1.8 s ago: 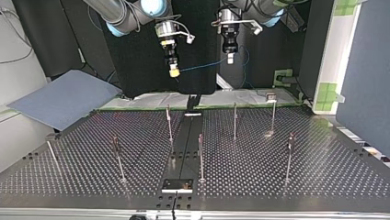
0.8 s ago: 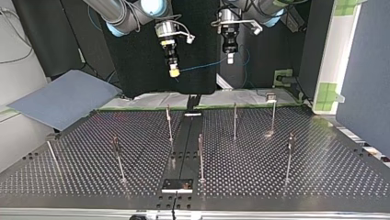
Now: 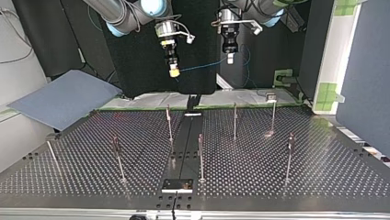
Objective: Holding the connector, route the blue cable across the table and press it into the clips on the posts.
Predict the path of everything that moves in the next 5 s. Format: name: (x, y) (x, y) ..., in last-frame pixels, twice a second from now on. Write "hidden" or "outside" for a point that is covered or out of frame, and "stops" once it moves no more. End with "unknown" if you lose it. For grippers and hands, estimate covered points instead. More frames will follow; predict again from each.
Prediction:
blue cable with connector: (235, 63) (235, 61) (235, 60) (235, 59) (237, 65) (241, 73) (248, 80) (255, 86) (262, 90) (269, 100) (275, 110)
robot's left gripper: (230, 62) (230, 62) (230, 58) (230, 56) (229, 65) (243, 77) (261, 80) (270, 85) (289, 91) (295, 105) (299, 116)
robot's right gripper: (175, 73) (177, 67) (177, 66) (177, 66) (183, 70) (190, 84) (197, 97) (210, 96) (214, 102) (220, 108) (224, 117)

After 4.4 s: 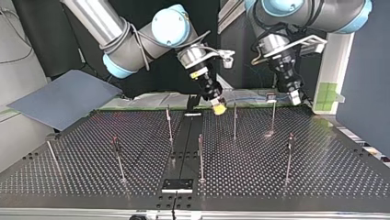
blue cable with connector: (268, 98) (274, 108) (280, 118) (284, 125) (284, 131) (285, 136) (284, 140) (283, 141) (281, 140) (279, 138) (277, 136)
robot's left gripper: (297, 103) (297, 114) (301, 125) (309, 134) (314, 144) (315, 149) (314, 155) (317, 153) (313, 148) (305, 140) (299, 125)
robot's right gripper: (220, 106) (222, 115) (230, 126) (236, 131) (235, 134) (233, 136) (225, 140) stops

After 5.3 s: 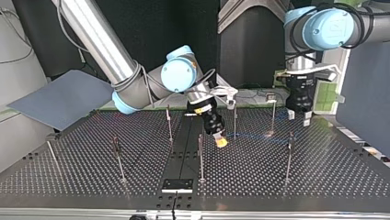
blue cable with connector: (276, 136) (276, 137) (275, 137) (275, 137) (275, 137) (275, 137) (276, 136) (278, 129) (270, 119) (264, 109) (262, 105)
robot's left gripper: (300, 121) (291, 112) (274, 115) (272, 130) (270, 142) (272, 154) (276, 153) (273, 139) (267, 126) (259, 110) (254, 100)
robot's right gripper: (222, 138) (221, 139) (220, 140) (220, 140) (219, 140) (218, 141) (219, 141) (218, 136) (213, 121) (209, 112) (208, 101)

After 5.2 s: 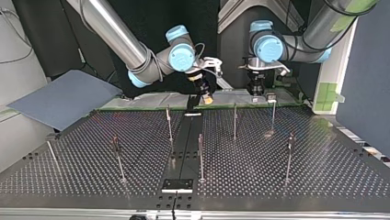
blue cable with connector: (262, 104) (261, 108) (260, 110) (258, 113) (257, 115) (257, 113) (256, 110) (255, 109) stops
robot's left gripper: (255, 101) (254, 106) (252, 114) (252, 123) (253, 129) (254, 125) (255, 113) (247, 96) (234, 94) (224, 101) (219, 107)
robot's right gripper: (208, 97) (207, 104) (203, 109) (195, 113) (189, 116) (189, 116) (189, 116) (188, 116) (185, 117) stops

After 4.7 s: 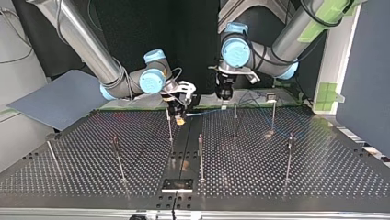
blue cable with connector: (253, 109) (253, 109) (252, 109) (251, 109) (251, 109) (251, 109) (250, 109) (249, 109) (248, 110) (244, 113) (241, 117)
robot's left gripper: (222, 105) (218, 108) (216, 114) (216, 121) (217, 122) (217, 120) (217, 115) (216, 116) (214, 117) (219, 122) (226, 134)
robot's right gripper: (182, 118) (182, 118) (182, 118) (182, 118) (182, 118) (182, 118) (180, 120) (177, 118) (175, 114) (167, 119) (157, 124)

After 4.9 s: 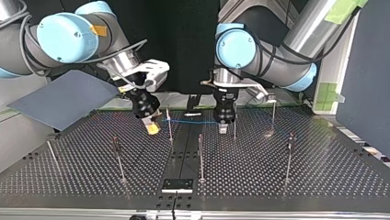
blue cable with connector: (241, 117) (240, 119) (240, 122) (238, 125) (234, 128) (232, 129) (232, 129) (230, 128) (229, 127) stops
robot's left gripper: (223, 132) (222, 139) (222, 147) (220, 157) (223, 163) (226, 164) (226, 158) (224, 142) (220, 134) (206, 129) (184, 127)
robot's right gripper: (157, 124) (162, 123) (160, 130) (159, 136) (153, 145) (144, 153) stops

